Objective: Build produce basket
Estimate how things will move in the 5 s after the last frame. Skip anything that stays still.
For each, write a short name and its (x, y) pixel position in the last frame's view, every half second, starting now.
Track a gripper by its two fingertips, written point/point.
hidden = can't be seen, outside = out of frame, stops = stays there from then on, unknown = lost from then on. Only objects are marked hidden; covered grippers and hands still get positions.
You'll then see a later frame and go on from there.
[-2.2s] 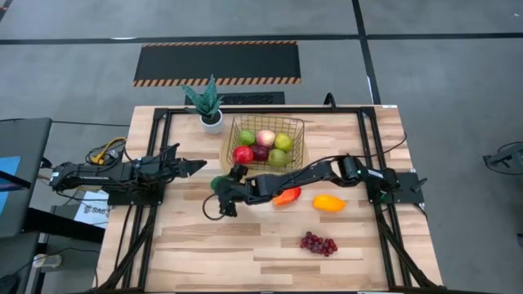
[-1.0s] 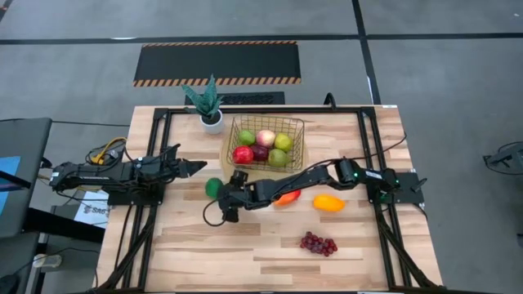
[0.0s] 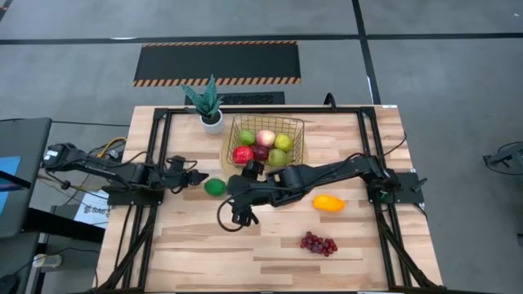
dark green avocado: (215, 187) (221, 188) (224, 187) (227, 186) (228, 185) (227, 185) (243, 195) (263, 206) (282, 217) (298, 226) (297, 228)
robot's left gripper: (202, 176)/(208, 175) (212, 187)/(217, 185) (233, 212)/(237, 212) (221, 216)/(224, 217) (202, 170)/(208, 170) (210, 165)/(217, 166) (226, 182)/(232, 184) (238, 188)/(244, 190) (239, 197)/(244, 200) (237, 203)/(244, 208) (236, 206)/(243, 211)
robot's right gripper: (228, 202)/(234, 181) (230, 209)/(236, 187) (243, 206)/(253, 187) (243, 204)/(256, 187) (240, 202)/(254, 186) (239, 201)/(253, 186) (242, 211)/(256, 195) (252, 214)/(267, 201) (282, 246)/(298, 233) (286, 247)/(300, 233) (304, 231)/(322, 220)

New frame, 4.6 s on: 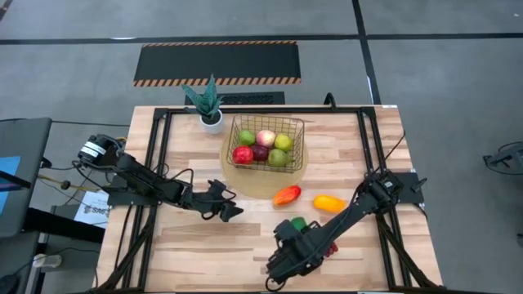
dark green avocado: (298, 226) (297, 228) (297, 228) hidden hidden hidden (287, 224) (274, 212) (275, 176) (268, 156) (257, 139)
robot's right gripper: (286, 248)/(302, 235) (312, 223)/(331, 214) (299, 225)/(318, 225) (291, 224)/(309, 227) (287, 222)/(305, 224) (286, 218)/(302, 219) (275, 225)/(291, 223) (271, 212)/(281, 207) (275, 177)/(283, 172) (277, 146)/(292, 141) (248, 136)/(262, 130)

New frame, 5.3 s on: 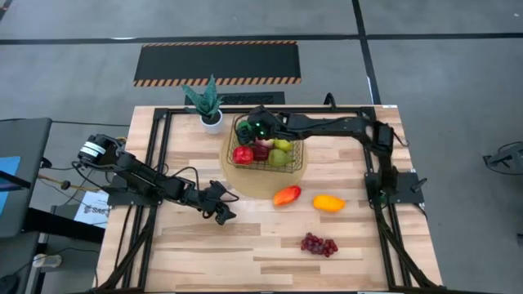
yellow mango: (328, 203) (328, 203) (328, 203) (328, 203) (328, 203) (328, 203) (328, 203) (330, 204) (329, 203) (320, 208) (283, 192)
robot's right gripper: (239, 132)/(251, 127) (240, 131)/(252, 126) (238, 132)/(254, 125) (251, 129)/(267, 122) (297, 178)/(310, 164) (331, 208)/(344, 190) (330, 211)/(338, 195) (330, 209)/(337, 193) (327, 207)/(334, 195) (317, 212)/(324, 201) (280, 209)/(284, 199)

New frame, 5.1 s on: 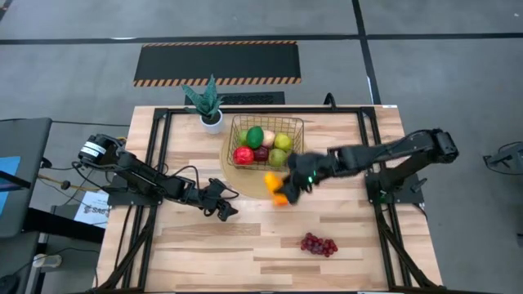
yellow mango: (275, 187) (284, 143) (284, 146) (283, 152) (283, 153) (284, 153) (291, 153) stops
robot's right gripper: (274, 194)/(279, 185) (276, 135)/(286, 133) (279, 147)/(291, 146) (277, 151)/(290, 150) (277, 151)/(289, 150) (276, 152)/(291, 150) (277, 148)/(293, 147) (278, 192)/(288, 179) (283, 208)/(285, 190) (286, 208)/(286, 190) (289, 207)/(289, 191)

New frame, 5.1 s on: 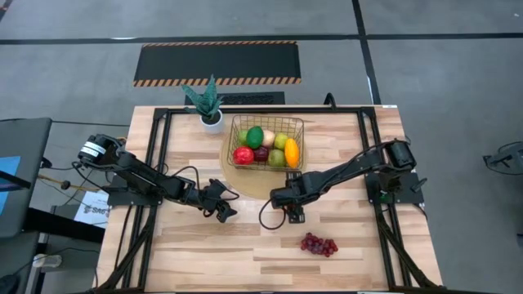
red-orange mango: hidden hidden (273, 141) (277, 130) (276, 140) stops
robot's right gripper: (290, 207)/(289, 191) (281, 208)/(283, 195) (271, 141)/(281, 131) (267, 135)/(279, 130) (266, 141)/(278, 138) (265, 138)/(281, 134) (269, 141)/(284, 135) (299, 210)/(309, 191) (324, 258)/(331, 236) (314, 255)/(317, 234) (319, 254)/(322, 235)

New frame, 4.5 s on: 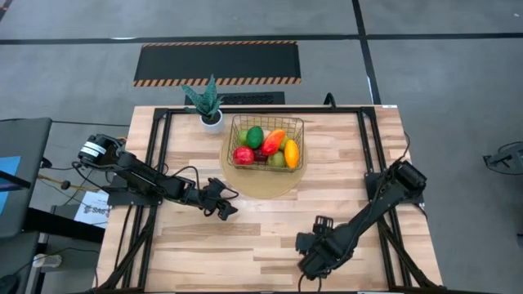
bunch of red grapes: hidden hidden hidden (284, 220) (274, 178) (268, 154) (268, 154) (269, 157) stops
robot's left gripper: (229, 202)/(238, 209) (229, 201)/(238, 208) (229, 201)/(238, 208) (229, 201)/(238, 208) (229, 201)/(238, 208) (229, 202)/(238, 208) (229, 202)/(237, 208) (229, 201)/(237, 208) (229, 205)/(237, 211) (227, 166)/(224, 172) (176, 135)/(169, 144)
robot's right gripper: (314, 256)/(317, 235) (319, 253)/(322, 235) (315, 252)/(316, 247) (291, 236)/(292, 232) (273, 176)/(274, 173) (270, 150)/(271, 147) (268, 158)/(268, 154) (268, 160)/(269, 149) (260, 149)/(263, 135) (302, 129)/(304, 111) (344, 136)/(346, 118)

